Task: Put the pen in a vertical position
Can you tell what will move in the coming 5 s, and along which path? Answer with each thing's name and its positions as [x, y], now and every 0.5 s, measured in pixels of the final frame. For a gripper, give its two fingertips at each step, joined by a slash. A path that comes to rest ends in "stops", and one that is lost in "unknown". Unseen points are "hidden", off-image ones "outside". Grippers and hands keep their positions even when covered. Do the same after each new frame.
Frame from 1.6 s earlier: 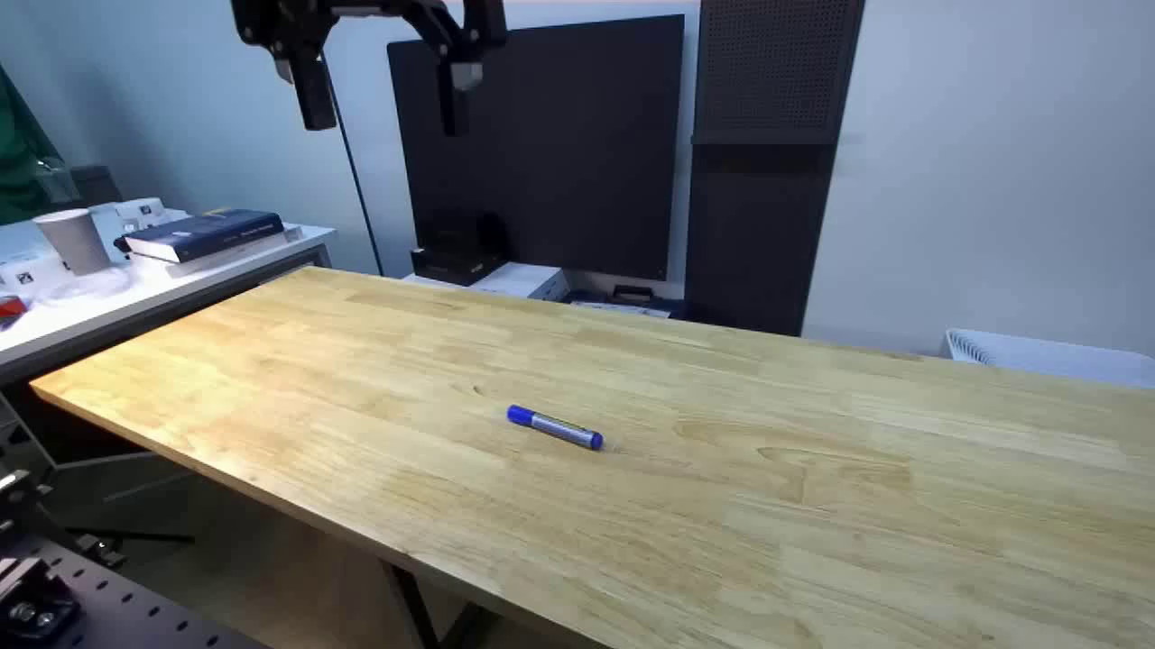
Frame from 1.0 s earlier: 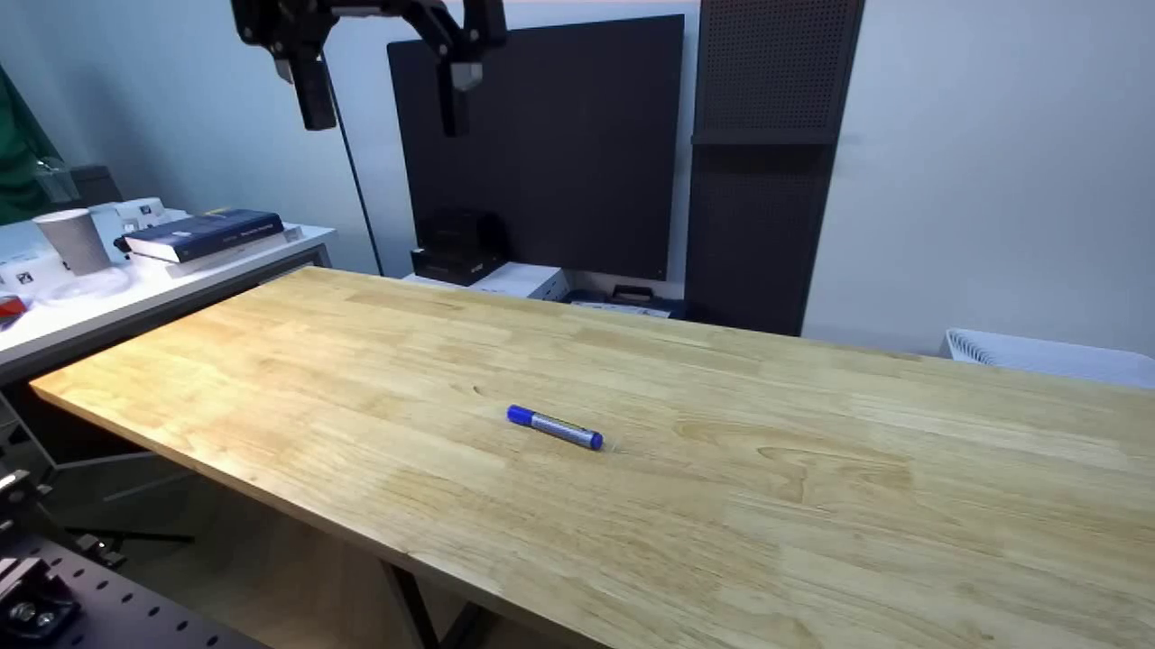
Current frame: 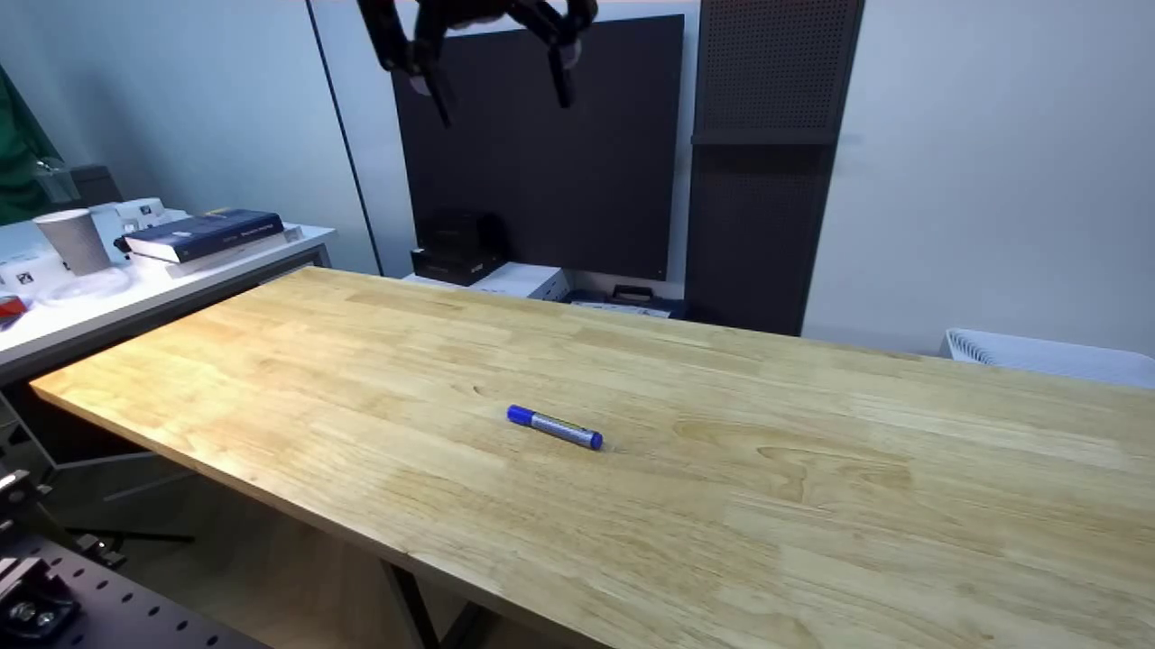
gripper: [567, 99]/[461, 118] [641, 305]/[545, 311] [660, 369]/[567, 372] [598, 338]/[515, 360] [567, 349]/[492, 377] [554, 383]/[491, 423] [581, 415]/[549, 465] [614, 400]/[602, 447] [607, 392]/[598, 436] [611, 411]/[590, 458] [592, 403]/[557, 450]

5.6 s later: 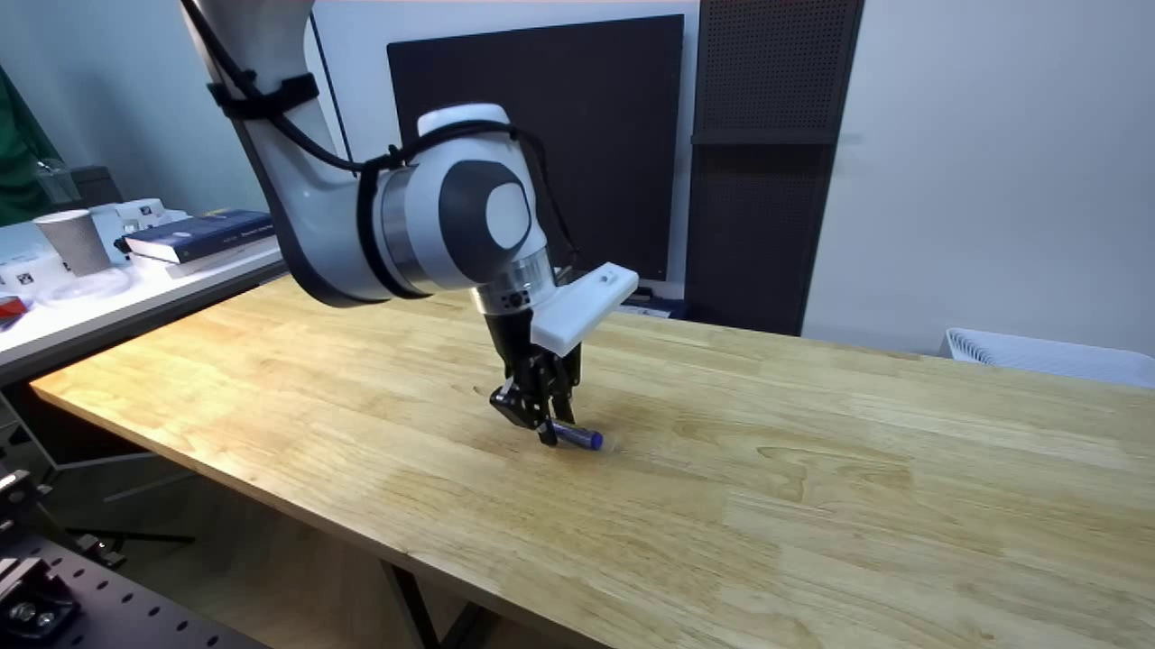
blue marker pen: [554, 427] [529, 388] [503, 362] [480, 412] [489, 409] [483, 411] stops
gripper: [566, 424]/[551, 441] [556, 408]/[547, 418] [514, 349]/[500, 354] [517, 354]/[483, 368] [497, 375]/[497, 375] [486, 382]/[485, 382] [490, 378]/[463, 386] [496, 373]/[449, 388] [507, 362]/[437, 385] [492, 393]/[423, 418] [502, 405]/[437, 430]

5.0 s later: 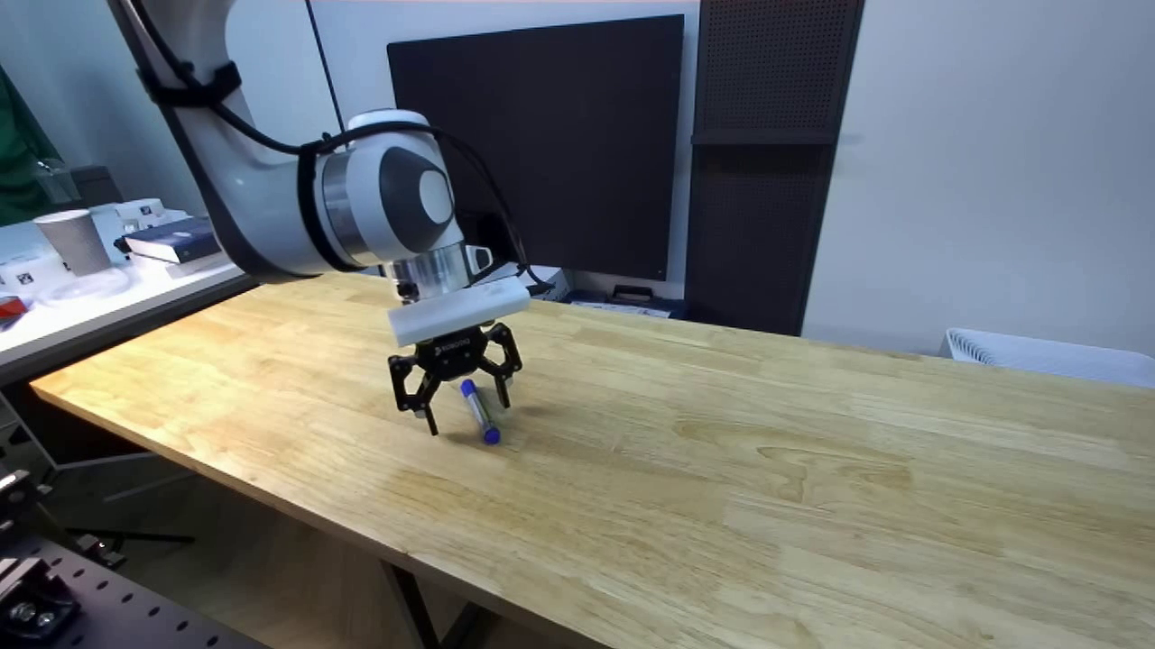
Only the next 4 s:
blue marker pen: [480, 413] [477, 403] [473, 394] [471, 374] [480, 352] [509, 375] [509, 382] [509, 390] [509, 395]
gripper: [502, 405]/[437, 430] [501, 407]/[469, 420] [495, 406]/[480, 411] [478, 370]/[462, 371] [492, 343]/[477, 341] [535, 376]/[523, 371] [539, 396]/[530, 390] [531, 405]/[505, 388] [541, 396]/[497, 371]

